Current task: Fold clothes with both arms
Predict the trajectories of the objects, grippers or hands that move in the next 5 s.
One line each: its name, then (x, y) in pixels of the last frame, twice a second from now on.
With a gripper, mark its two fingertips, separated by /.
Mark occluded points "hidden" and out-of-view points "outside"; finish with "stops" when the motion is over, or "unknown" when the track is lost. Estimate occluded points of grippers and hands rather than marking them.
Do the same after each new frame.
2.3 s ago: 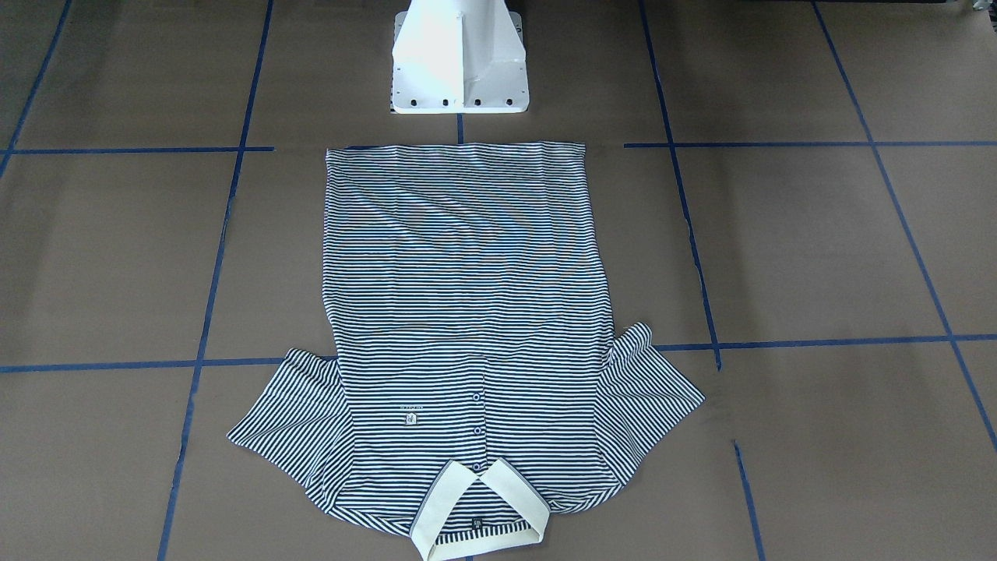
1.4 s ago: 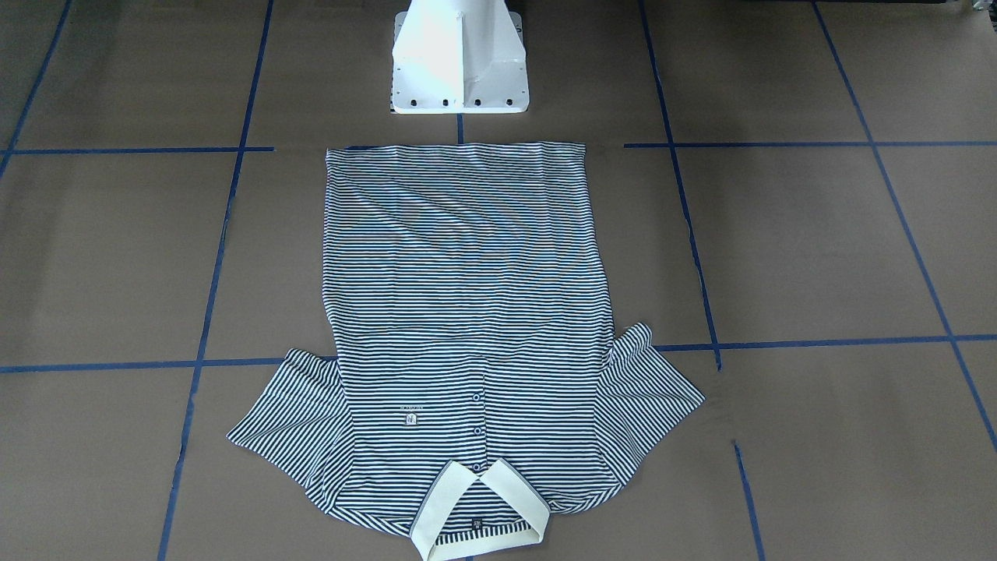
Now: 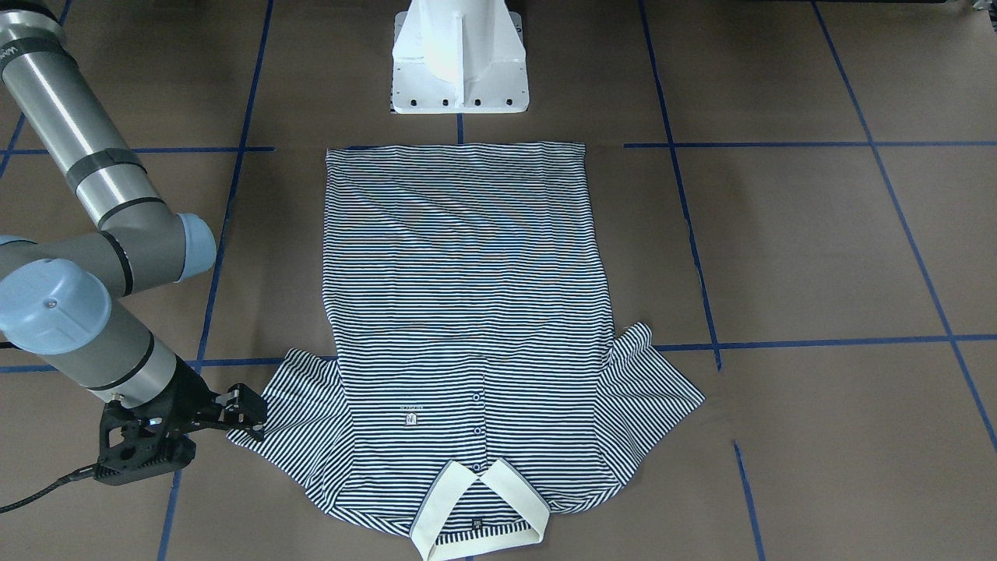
robot's left gripper: outside outside outside outside outside outside outside outside (904, 371)/(839, 366) (768, 398)/(711, 406) (718, 390)/(666, 400)
robot's right gripper: (259, 437)/(195, 454) (270, 436)/(212, 451) (272, 429)/(220, 442) (271, 430)/(236, 440) (272, 434)/(271, 434) (365, 412)/(364, 413) (428, 419)/(426, 420) (444, 421)/(399, 433) (409, 397)/(344, 410) (364, 349)/(298, 358) (357, 347)/(291, 355)

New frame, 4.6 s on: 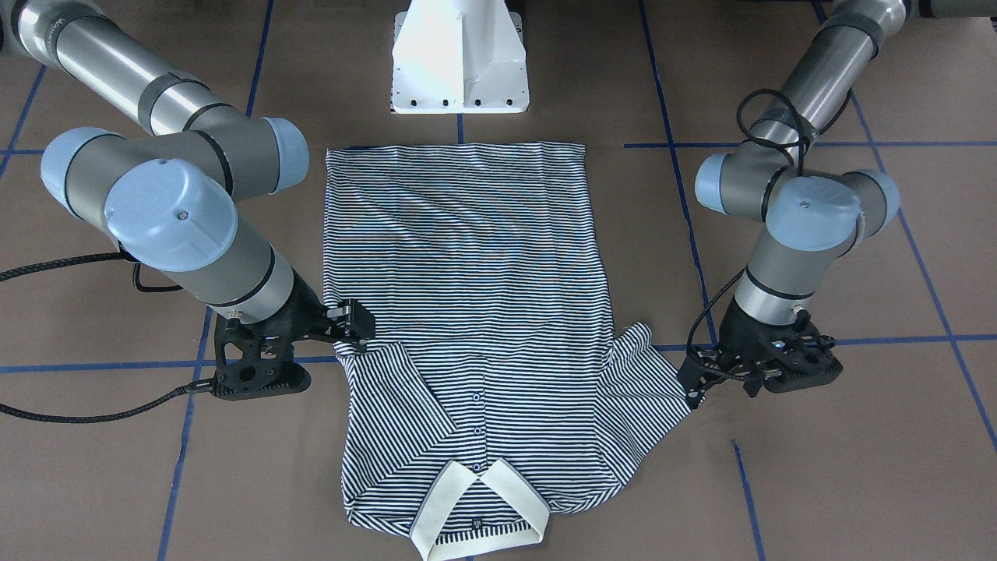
robot's left gripper: (749, 398)/(694, 407) (717, 390)/(665, 401) (718, 392)/(667, 404) (708, 395)/(666, 405) (684, 404)/(671, 407) (646, 402)/(644, 402) (573, 405)/(571, 406) (533, 421)/(531, 421) (542, 405)/(495, 419) (595, 316)/(537, 320) (640, 239)/(580, 232)
robot's right gripper: (362, 347)/(296, 356) (358, 347)/(291, 355) (357, 347)/(291, 355) (357, 347)/(291, 355) (357, 347)/(291, 355) (352, 348)/(286, 355) (341, 350)/(277, 358) (339, 351)/(274, 360) (335, 350)/(271, 359) (331, 269)/(274, 274) (361, 191)/(310, 191)

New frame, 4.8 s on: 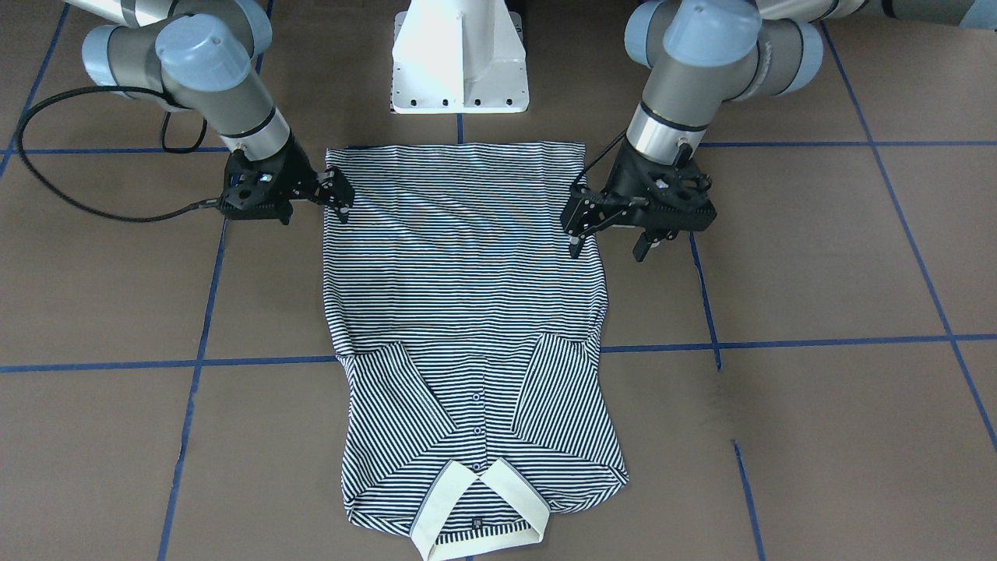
robot's left gripper: (631, 265)/(572, 261) (640, 233)/(580, 225) (633, 229)/(573, 220) (632, 228)/(572, 219) (632, 229)/(572, 221) (643, 222)/(587, 220) (615, 160)/(573, 171) (597, 135)/(560, 151) (598, 142)/(562, 157) (594, 146)/(561, 160) (586, 150)/(563, 160)
robot's right gripper: (345, 221)/(291, 223) (364, 179)/(315, 178) (355, 171)/(307, 169) (352, 168)/(314, 167) (337, 165)/(335, 165) (344, 154)/(343, 154) stops

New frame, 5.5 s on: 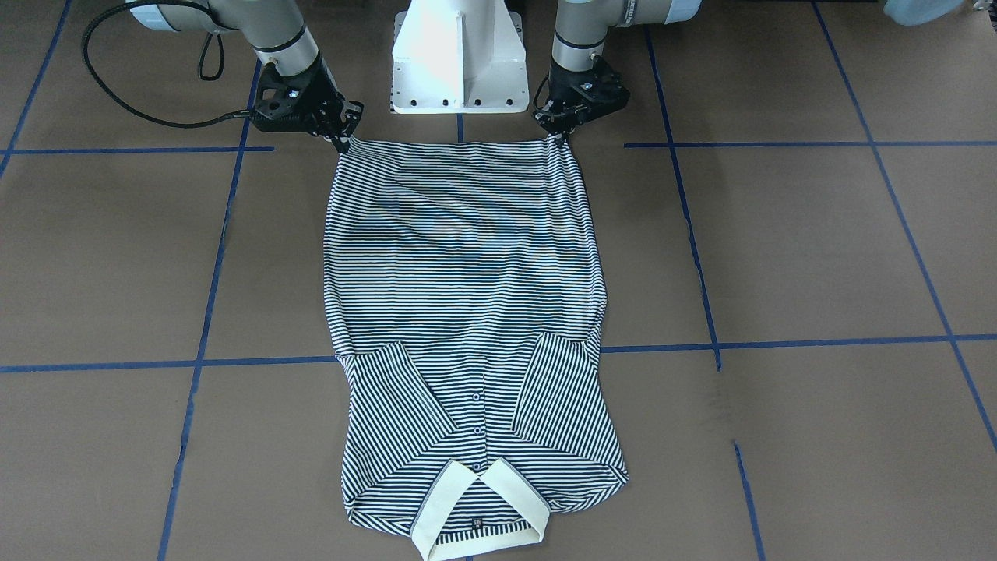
striped polo shirt: (469, 343) (466, 303) (464, 263) (463, 263) (464, 290) (467, 325) (467, 334) stops
robot's left gripper: (560, 148)/(559, 149) (558, 135)/(557, 135) (562, 77)/(562, 78) (563, 75)/(562, 75) (584, 163)/(584, 163) (611, 284)/(610, 285) (611, 320)/(610, 320) (613, 352)/(612, 353) (621, 363)/(621, 363) stops
robot's right gripper: (346, 151)/(346, 151) (340, 128)/(339, 128) (336, 65)/(335, 66) (327, 92)/(326, 92) (320, 220)/(319, 220) (305, 329)/(304, 330) (312, 390)/(311, 391) (314, 403)/(314, 403) (313, 415)/(313, 415) (314, 422)/(313, 422) (319, 421)/(318, 422)

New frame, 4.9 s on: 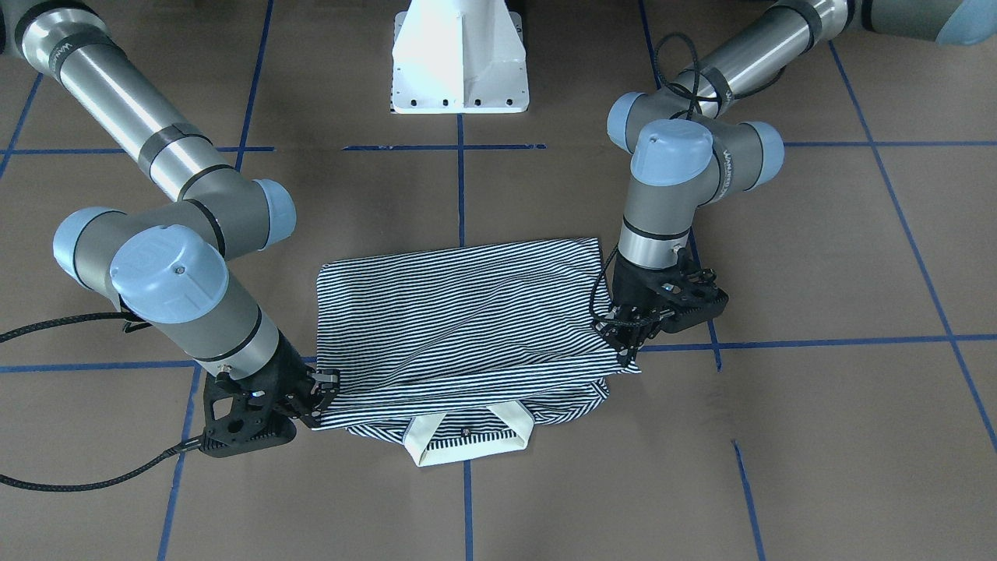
striped polo shirt: (466, 340) (466, 340) (467, 341) (467, 341) (467, 341) (467, 341) (467, 341) (456, 323) (423, 273) (391, 224) (373, 198)
robot's left gripper: (624, 366)/(624, 367) (622, 366)/(621, 367) (638, 357)/(600, 371) (643, 349)/(592, 367) (635, 341)/(583, 357) (634, 338)/(582, 354) (636, 338)/(583, 354) (636, 338)/(584, 354) (631, 332)/(578, 346) (624, 323)/(574, 338) (601, 290)/(552, 302)
robot's right gripper: (317, 422)/(316, 422) (322, 421)/(319, 422) (345, 409)/(291, 421) (368, 323)/(312, 332) (368, 278)/(317, 283) (365, 273)/(315, 275) (360, 272)/(326, 273) (344, 269)/(343, 269) (332, 217)/(331, 217) (313, 119)/(312, 119) (319, 77)/(302, 81)

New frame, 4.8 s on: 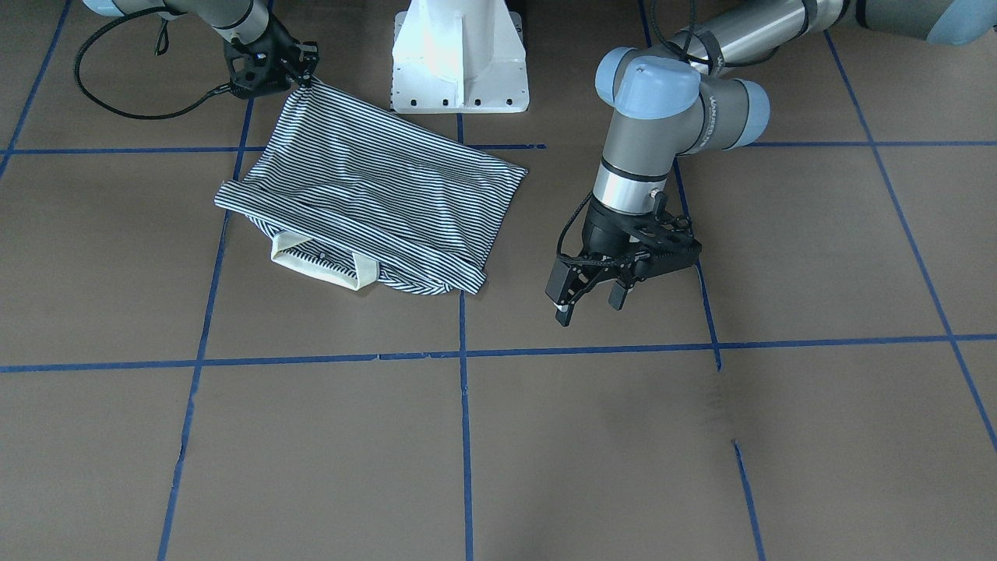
striped polo shirt: (374, 198) (372, 198) (372, 198) (372, 198) (372, 198) (386, 202) (416, 225) (449, 260) (462, 283) (475, 305) (475, 305)
robot's left gripper: (611, 311)/(562, 325) (580, 243)/(532, 254) (525, 159)/(489, 176) (528, 165)/(496, 184) (518, 175)/(508, 183) (522, 189)/(521, 190) (563, 250)/(562, 251) (568, 339)/(566, 340) (553, 417)/(552, 418) (573, 431)/(546, 440) (621, 396)/(564, 406)
robot's right gripper: (310, 85)/(308, 85) (337, 91)/(303, 99) (351, 120)/(303, 134) (358, 132)/(309, 147) (353, 136)/(303, 151) (349, 138)/(299, 152) (350, 136)/(300, 151) (343, 144)/(293, 159) (340, 153)/(290, 166) (339, 159)/(288, 172) (350, 186)/(298, 196)

